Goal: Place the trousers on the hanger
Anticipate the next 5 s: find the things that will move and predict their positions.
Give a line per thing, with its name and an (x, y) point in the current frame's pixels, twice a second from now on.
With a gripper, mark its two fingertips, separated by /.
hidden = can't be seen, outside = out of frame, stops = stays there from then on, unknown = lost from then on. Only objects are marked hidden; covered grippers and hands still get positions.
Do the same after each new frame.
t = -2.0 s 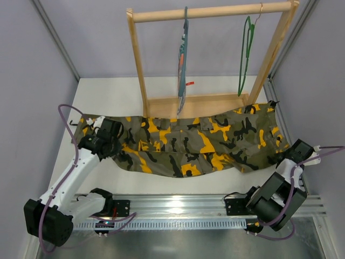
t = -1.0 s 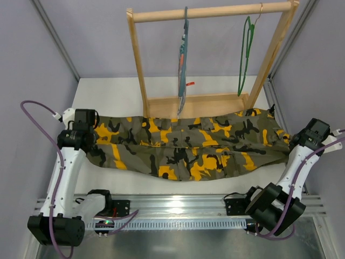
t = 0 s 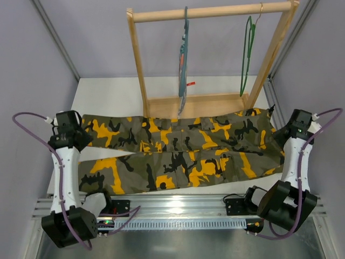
robot's left gripper: (85, 144)/(89, 140) (101, 156)/(109, 148) (88, 173)/(93, 162) (85, 171)/(90, 164) (80, 165)/(85, 160) (70, 144)/(77, 134) (95, 148)/(104, 138) (99, 145)/(108, 135) (99, 143)/(108, 133) (99, 142)/(108, 132) (97, 144)/(105, 134)
robot's right gripper: (277, 141)/(284, 150) (249, 136)/(258, 143) (241, 135)/(250, 140) (242, 134)/(252, 139) (246, 133)/(256, 138) (263, 137)/(271, 147) (286, 163)/(288, 174) (287, 168)/(287, 179) (288, 169)/(287, 178) (286, 173)/(286, 173) (295, 162)/(295, 167)

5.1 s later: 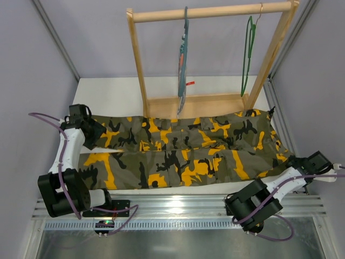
robot's left gripper: (97, 145)/(105, 134) (99, 144)/(106, 133) (100, 143)/(108, 132) (101, 142)/(108, 131) (103, 143)/(110, 132) (105, 142)/(111, 131) (105, 142)/(112, 132) (104, 141)/(111, 131) (103, 138)/(110, 127) (104, 139)/(111, 128) (98, 143)/(103, 132)
robot's right gripper: (292, 161)/(292, 169) (288, 164)/(285, 178) (289, 159)/(285, 171) (287, 166)/(285, 172) (288, 162)/(288, 164) (287, 165)/(288, 174) (276, 160)/(278, 168) (291, 155)/(293, 167) (289, 166)/(290, 176) (288, 167)/(288, 174) (291, 166)/(291, 166)

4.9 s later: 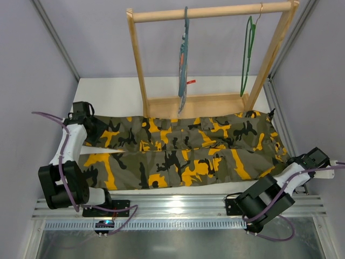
camouflage trousers: (182, 150) (182, 150) (182, 149) (182, 149) (182, 148) (182, 148) (181, 145) (181, 142) (181, 140) (181, 142) (181, 144)
robot's left gripper: (101, 141)/(107, 131) (80, 170)/(81, 159) (85, 169)/(86, 165) (86, 159)/(89, 154) (71, 169)/(74, 158) (78, 180)/(80, 170) (78, 177)/(79, 171) (76, 171)/(76, 171) (60, 154)/(60, 154) (58, 157)/(58, 157) (61, 147)/(61, 147)
robot's right gripper: (289, 168)/(289, 168) (289, 160)/(289, 161) (288, 159)/(288, 160) (288, 158)/(288, 159) (286, 157)/(286, 157) (285, 156)/(285, 156) (286, 156)/(286, 156) (285, 157)/(285, 157) (300, 159)/(300, 159) (314, 174)/(314, 175) (304, 157)/(305, 157)

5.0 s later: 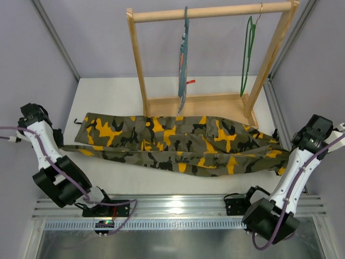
robot's left gripper: (61, 146)/(61, 146) (69, 130)/(69, 130) (70, 123)/(70, 123) (70, 122)/(70, 122) (70, 122)/(70, 122) (70, 122)/(70, 122) (71, 120)/(71, 120) (70, 117)/(70, 117) (73, 116)/(75, 111) (80, 128)/(85, 120) (91, 120)/(95, 112)
robot's right gripper: (304, 157)/(305, 157) (291, 139)/(291, 139) (287, 121)/(292, 127) (275, 128)/(280, 137) (273, 131)/(275, 135) (275, 131)/(278, 134) (290, 120)/(293, 124) (301, 116)/(301, 116) (273, 116)/(278, 121) (263, 120)/(270, 127) (251, 124)/(259, 130)

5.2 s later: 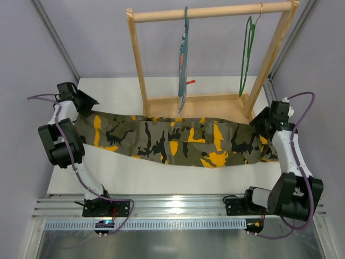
camouflage trousers: (178, 140) (178, 140) (178, 140) (178, 140) (178, 141) (179, 144) (180, 145) (180, 149) (179, 159) (182, 166) (183, 167)
robot's left gripper: (94, 111)/(99, 104) (96, 121)/(100, 113) (96, 121)/(100, 113) (95, 122)/(99, 114) (91, 129)/(95, 122) (84, 141)/(88, 134) (81, 145)/(85, 140) (79, 148)/(83, 143) (77, 154)/(81, 148) (73, 158)/(78, 152) (75, 147)/(79, 139)
robot's right gripper: (252, 125)/(260, 132) (277, 141)/(285, 156) (272, 154)/(277, 169) (274, 160)/(274, 161) (282, 158)/(282, 158) (285, 160)/(285, 160) (289, 160)/(289, 161) (292, 161)/(293, 162) (296, 169)/(297, 169) (301, 157)/(308, 169) (276, 150)/(283, 160)

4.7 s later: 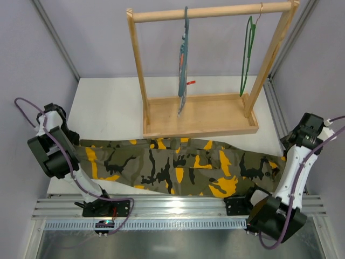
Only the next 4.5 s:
robot's left gripper: (72, 154)/(77, 147) (79, 146)/(84, 137) (86, 147)/(91, 139) (83, 150)/(88, 141) (84, 155)/(88, 146) (77, 157)/(80, 148) (77, 154)/(80, 145) (79, 152)/(82, 144) (78, 149)/(81, 143) (81, 148)/(81, 148)
robot's right gripper: (287, 147)/(294, 157) (270, 147)/(277, 156) (244, 141)/(250, 148) (223, 144)/(230, 150) (225, 150)/(229, 155) (229, 150)/(229, 150) stops

